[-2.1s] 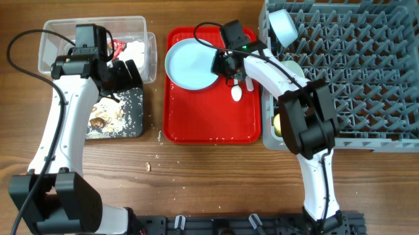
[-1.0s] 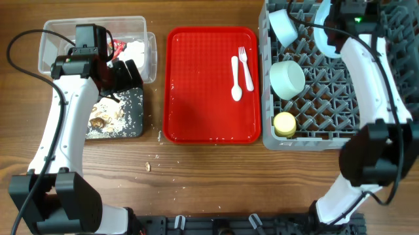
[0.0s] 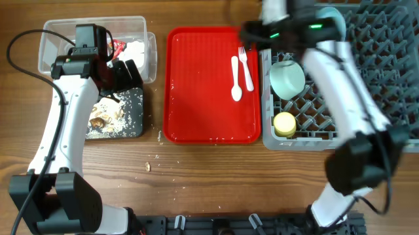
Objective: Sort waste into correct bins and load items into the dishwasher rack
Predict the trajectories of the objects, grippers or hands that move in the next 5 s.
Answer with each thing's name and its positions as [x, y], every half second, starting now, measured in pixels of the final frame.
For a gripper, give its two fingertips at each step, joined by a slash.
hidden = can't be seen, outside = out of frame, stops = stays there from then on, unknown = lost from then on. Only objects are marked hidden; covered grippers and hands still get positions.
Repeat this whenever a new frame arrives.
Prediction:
white plastic spoon: [236, 79] [235, 78] [235, 78] [236, 76] hidden hidden [329, 93] stops
white plastic fork: [246, 69] hidden hidden hidden [246, 69] [246, 69] [246, 69] [246, 69] [245, 69] [249, 69] [324, 68]
robot's right gripper: [240, 37]/[267, 33] [228, 91]/[245, 90] [233, 94]/[242, 93] [237, 93]/[238, 93] [277, 61]/[278, 61] [311, 71]/[337, 93] [231, 54]/[256, 53] [235, 64]/[251, 63] [242, 66]/[247, 66] [250, 61]/[252, 60] [328, 59]/[330, 60]

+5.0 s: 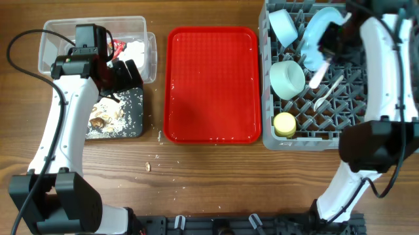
white plastic fork: [324, 68] [325, 90] [313, 112] stops
robot's left gripper: [105, 92]/[136, 79] [105, 92]/[136, 79] [105, 92]/[136, 79] [105, 92]/[136, 79] [105, 92]/[136, 79] [105, 92]/[136, 80] [105, 92]/[136, 79] [105, 92]/[136, 79] [104, 91]/[137, 79] [98, 101]/[130, 91] [101, 122]/[132, 116]
robot's right gripper: [328, 59]/[330, 60] [340, 71]/[349, 82] [327, 56]/[363, 77] [294, 67]/[333, 74] [296, 34]/[339, 30] [288, 100]/[324, 93] [283, 123]/[317, 116] stops

